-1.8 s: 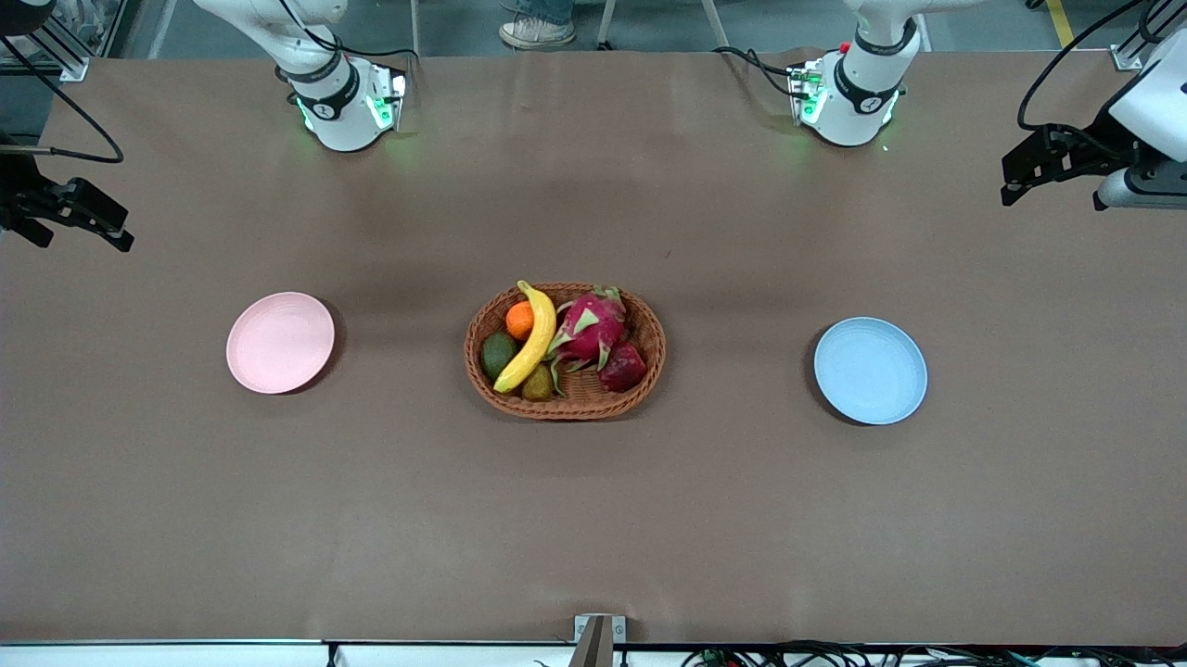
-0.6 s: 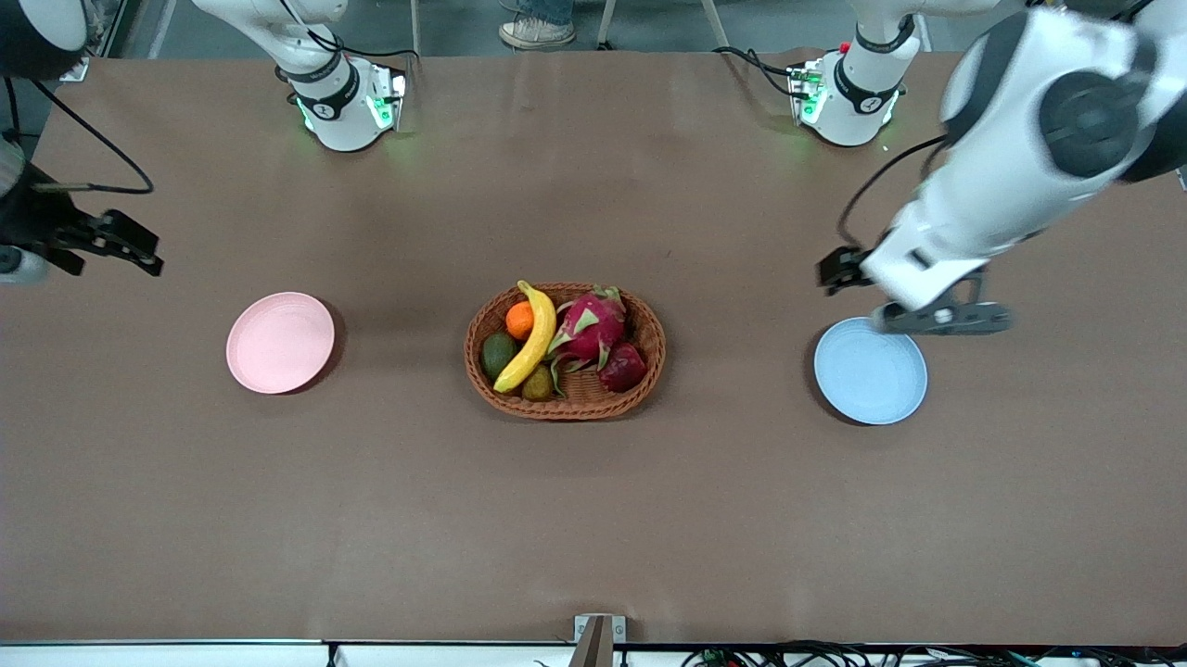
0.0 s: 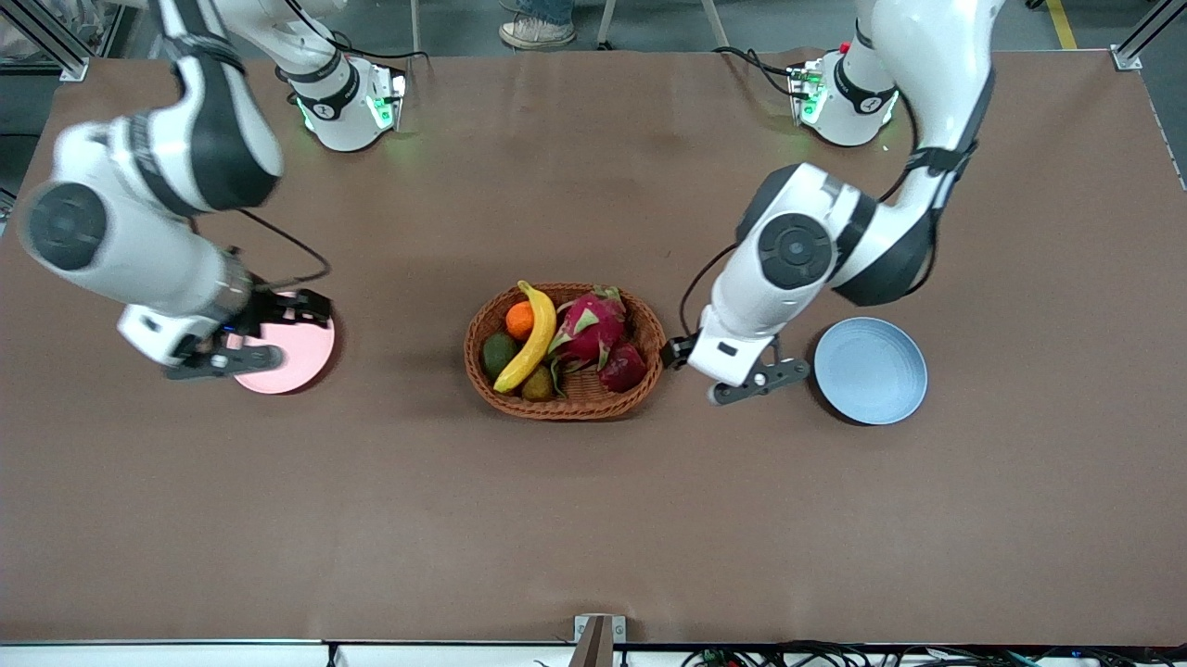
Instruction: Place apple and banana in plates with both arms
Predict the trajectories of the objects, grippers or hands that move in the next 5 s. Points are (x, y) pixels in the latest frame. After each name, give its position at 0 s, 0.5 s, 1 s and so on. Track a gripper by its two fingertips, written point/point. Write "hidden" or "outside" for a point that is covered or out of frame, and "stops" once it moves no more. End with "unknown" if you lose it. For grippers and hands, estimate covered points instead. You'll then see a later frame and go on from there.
yellow banana: (532, 339) (532, 339) (532, 339) (532, 339) (532, 339) (532, 339) (532, 339) (532, 339) (532, 339) (527, 346) (471, 360)
dark red apple: (623, 367) (623, 367) (623, 367) (623, 367) (623, 369) (688, 369) (781, 366) (866, 363) (880, 359) stops
robot's left gripper: (676, 365)/(730, 348) (613, 376)/(657, 350) (602, 382)/(641, 356) (602, 378)/(633, 357) (603, 384)/(630, 363) (643, 384)/(671, 360) (790, 381)/(824, 359) (855, 374)/(889, 354) (872, 375)/(906, 357) (866, 379)/(907, 358) (865, 394)/(917, 368)
robot's right gripper: (265, 332)/(326, 323) (439, 342)/(494, 337) (483, 327)/(534, 323) (511, 312)/(549, 307) (516, 305)/(554, 298) (520, 304)/(554, 294) (528, 305)/(561, 293) (528, 309)/(556, 297) (529, 309)/(554, 298) (531, 311)/(549, 302) (491, 318)/(510, 310)

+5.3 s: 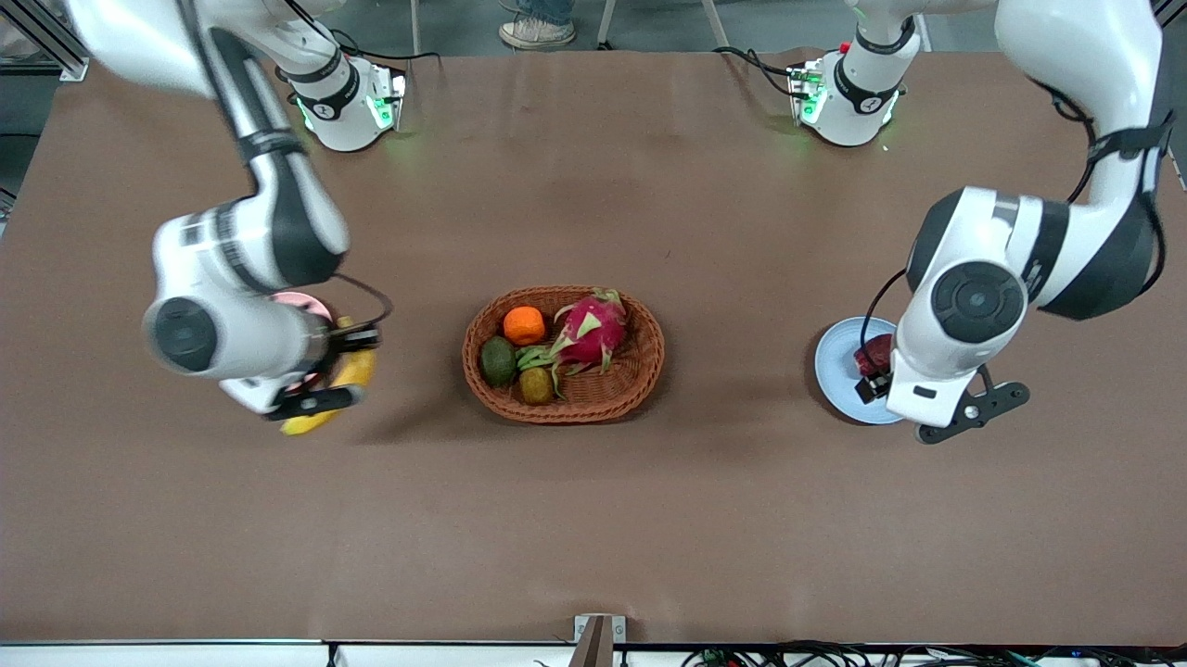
yellow banana: (339, 376) (260, 368) (254, 342) (260, 343) (266, 345) stops
robot's left gripper: (879, 392)/(936, 364) (910, 349)/(979, 325) (962, 259)/(1042, 249) (979, 193)/(1059, 188) stops
robot's right gripper: (353, 345)/(374, 341) (256, 336)/(275, 330) (257, 302)/(276, 294) (263, 305)/(280, 297) (257, 318)/(294, 302) (121, 311)/(180, 296) (36, 280)/(106, 282) outside/(72, 284) (4, 283)/(82, 288) outside/(75, 291) (12, 268)/(87, 273)

